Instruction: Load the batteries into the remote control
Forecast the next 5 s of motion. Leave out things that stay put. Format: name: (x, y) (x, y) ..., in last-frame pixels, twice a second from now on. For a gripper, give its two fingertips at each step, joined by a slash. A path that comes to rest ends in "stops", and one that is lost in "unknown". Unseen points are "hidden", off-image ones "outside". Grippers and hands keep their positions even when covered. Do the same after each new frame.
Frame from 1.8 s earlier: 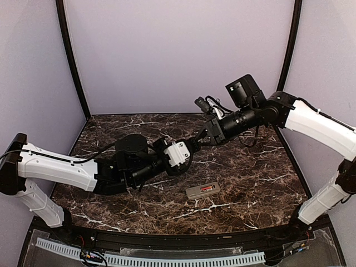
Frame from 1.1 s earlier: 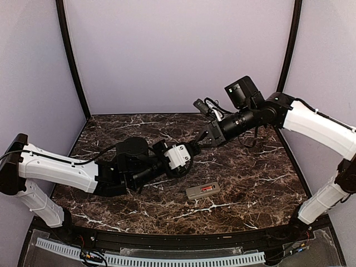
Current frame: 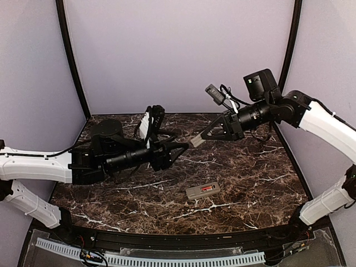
gray battery cover: (198, 140) (199, 136) (200, 138) (203, 137) (202, 149) hidden hidden hidden hidden hidden hidden
robot's left gripper: (178, 136)/(188, 147) (195, 146)/(202, 152) (194, 138)/(198, 143) (197, 142)/(198, 142) (199, 153)/(199, 153) (203, 154)/(203, 154) (204, 150)/(204, 150) stops
robot's right gripper: (202, 136)/(202, 135) (204, 135)/(204, 135) (205, 140)/(205, 140) (207, 143)/(208, 130) (215, 149)/(216, 115) (207, 167)/(204, 136) (206, 152)/(206, 137) (207, 151)/(206, 141) (207, 154)/(207, 143) stops

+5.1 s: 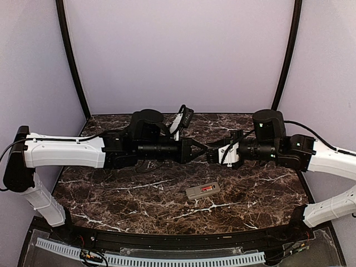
robot's left gripper: (206, 150)/(207, 150) (206, 150)/(207, 150) (202, 149)/(206, 150) (178, 144)/(187, 146) (164, 145)/(174, 146) (163, 146)/(174, 147) stops
robot's right gripper: (209, 151)/(208, 144) (208, 151)/(208, 145) (210, 154)/(210, 147) (212, 169)/(210, 163) (205, 186)/(203, 181) (206, 187)/(204, 183) (207, 187)/(205, 182) (208, 188)/(206, 184) stops

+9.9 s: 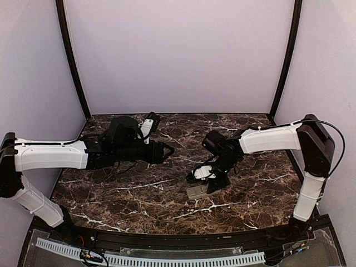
robot's left gripper: (163, 148)/(173, 150) (163, 148)/(173, 151) (162, 148)/(173, 151) (162, 149)/(175, 157) (180, 178)/(186, 197) (185, 188)/(189, 206) (187, 190)/(190, 204) stops
robot's right gripper: (209, 193)/(205, 184) (208, 194)/(204, 184) (208, 195)/(203, 182) (203, 185)/(198, 164) (233, 115)/(240, 113) (228, 143)/(234, 145) (221, 178)/(225, 179) (217, 185)/(220, 185) (215, 182)/(218, 182) (215, 184)/(217, 184) (213, 184)/(215, 184)

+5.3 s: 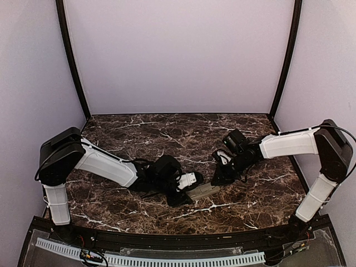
robot's right gripper: (212, 184)/(214, 184) (210, 184)/(215, 184) (212, 175)/(212, 175) (210, 184)/(210, 184) (209, 181)/(209, 181) (213, 179)/(215, 179) (213, 183)/(214, 183) (213, 184)/(214, 184) (216, 183)/(220, 182) (207, 173)/(207, 173) (209, 184)/(209, 184)

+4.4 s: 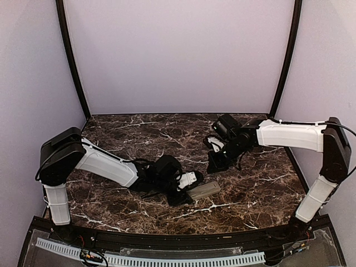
gray remote control: (204, 191) (204, 191) (204, 191) (203, 191) (203, 191) (204, 190) (197, 139) (194, 114) (195, 114) (169, 145) (151, 173)
robot's left gripper: (188, 191)/(191, 201) (188, 191)/(191, 201) (181, 174)/(189, 191) (161, 145)/(173, 158) (161, 148)/(174, 161) (160, 148)/(173, 161) (165, 142)/(175, 157) (194, 111)/(200, 126) (199, 118)/(203, 127) (171, 140)/(181, 144) (143, 181)/(154, 182)
robot's right gripper: (208, 172)/(208, 172) (209, 185)/(209, 185) (198, 165)/(205, 162) (195, 199)/(190, 177) (195, 202)/(192, 187) (194, 198)/(192, 188) (186, 126)/(188, 117) (188, 103)/(188, 96) (190, 104)/(189, 96) (198, 106)/(211, 98) (205, 125)/(223, 118)

